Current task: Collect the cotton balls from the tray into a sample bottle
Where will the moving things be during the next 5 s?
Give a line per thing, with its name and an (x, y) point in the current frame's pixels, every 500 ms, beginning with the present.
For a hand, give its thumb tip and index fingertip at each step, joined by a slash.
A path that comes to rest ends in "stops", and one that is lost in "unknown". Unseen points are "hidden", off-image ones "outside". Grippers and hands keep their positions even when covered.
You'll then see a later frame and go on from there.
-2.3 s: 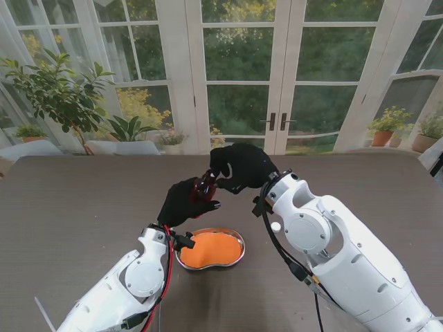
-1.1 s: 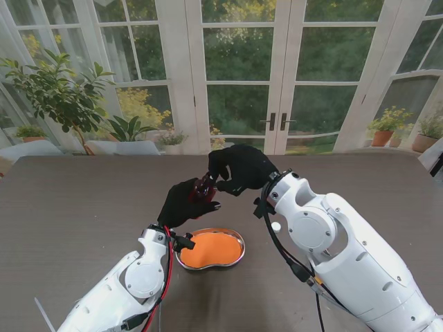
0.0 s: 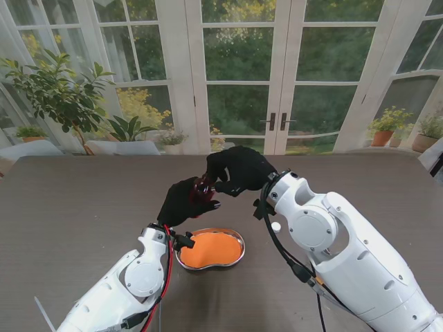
right black-gloved robot hand: (213, 187)/(210, 178) (213, 185)/(210, 178) (212, 185)/(209, 177) (211, 186)/(208, 178) (211, 188)/(206, 180) (211, 189)/(203, 177) (211, 186)/(201, 173) (212, 182)/(206, 165) (213, 179)/(210, 164) (214, 179)/(210, 161) (214, 180)/(211, 160)

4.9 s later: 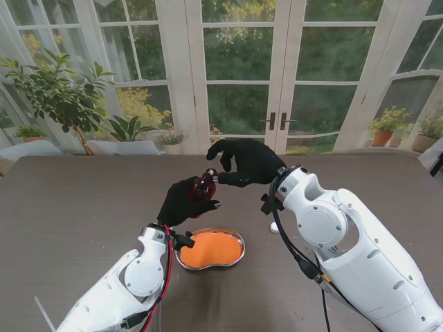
right black-gloved robot hand: (214, 178)/(210, 158) (216, 184)/(215, 168) (216, 188)/(214, 173) (215, 190)/(214, 180) (214, 188)/(213, 177) (215, 182)/(213, 171) (209, 179)/(213, 172) (208, 177)/(216, 170) (208, 172)/(216, 170) (207, 179)/(213, 170) (209, 177)/(211, 165)

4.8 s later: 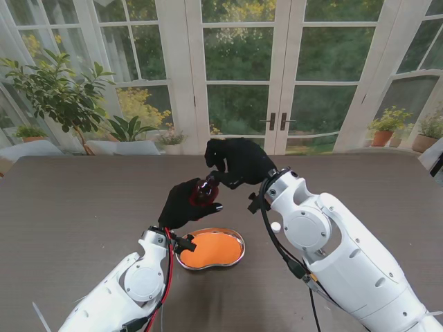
left black-gloved robot hand: (221, 207)/(202, 182) (221, 207)/(202, 181) (221, 206)/(202, 180) (221, 206)/(202, 180) (221, 205)/(202, 180) (220, 206)/(201, 180) (220, 206)/(201, 180) (217, 210)/(198, 183) (213, 214)/(195, 187) stops
right black-gloved robot hand: (209, 178)/(210, 165) (210, 176)/(213, 165) (210, 171)/(217, 165) (211, 164)/(218, 161) (216, 160)/(220, 153) (230, 169)/(232, 157) (246, 184)/(247, 168) (256, 203)/(255, 188) (264, 220)/(263, 205) (269, 229)/(268, 214) (274, 233)/(272, 219)

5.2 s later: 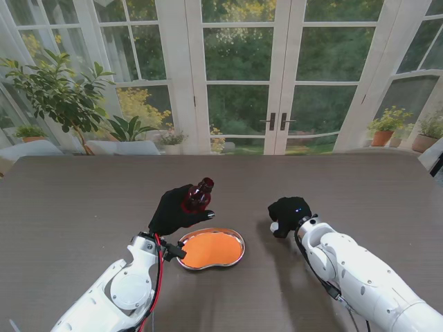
amber sample bottle: (198, 196) (198, 196) (198, 196) (199, 196) (199, 196) (199, 196) (199, 196) (201, 198) (205, 202) stops
white bottle cap: (276, 227) (276, 227) (276, 227) (276, 227) (276, 227) (276, 227) (275, 222) (268, 207) (254, 179) (236, 172) (224, 181)
left black-gloved robot hand: (213, 215)/(195, 187) (213, 215)/(195, 187) (213, 215)/(195, 188) (213, 215)/(195, 188) (214, 215)/(195, 188) (214, 215)/(195, 188) (214, 216)/(196, 189) (215, 217)/(198, 190) (217, 220)/(201, 193) stops
right black-gloved robot hand: (275, 234)/(273, 219) (275, 235)/(272, 219) (273, 234)/(271, 219) (273, 232)/(272, 219) (273, 232)/(271, 219) (273, 231)/(272, 220) (272, 227)/(272, 216) (265, 213)/(267, 201) (249, 184)/(255, 172) (232, 178)/(237, 166) (220, 188)/(224, 174)

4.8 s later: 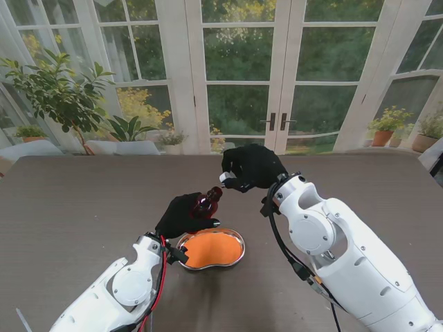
white bottle cap: (226, 178) (220, 187) (218, 190) stops
right black-gloved robot hand: (222, 185)/(226, 172) (217, 193)/(219, 179) (214, 196)/(217, 182) (214, 197)/(216, 182) (213, 198)/(216, 183) (213, 199)/(215, 183) (211, 199)/(213, 185) (209, 199)/(213, 185) (209, 197)/(215, 185) (208, 195)/(217, 184) (207, 192)/(218, 184)

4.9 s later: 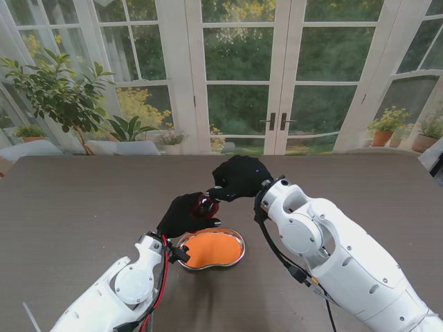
right black-gloved robot hand: (207, 193)/(218, 184) (206, 190)/(220, 184) (206, 184)/(220, 179) (210, 180)/(221, 173) (224, 182)/(223, 166) (225, 191)/(215, 172) (226, 195)/(215, 176) (224, 197)/(214, 180) (221, 197)/(215, 182) (220, 197)/(216, 183) (218, 198)/(218, 184)

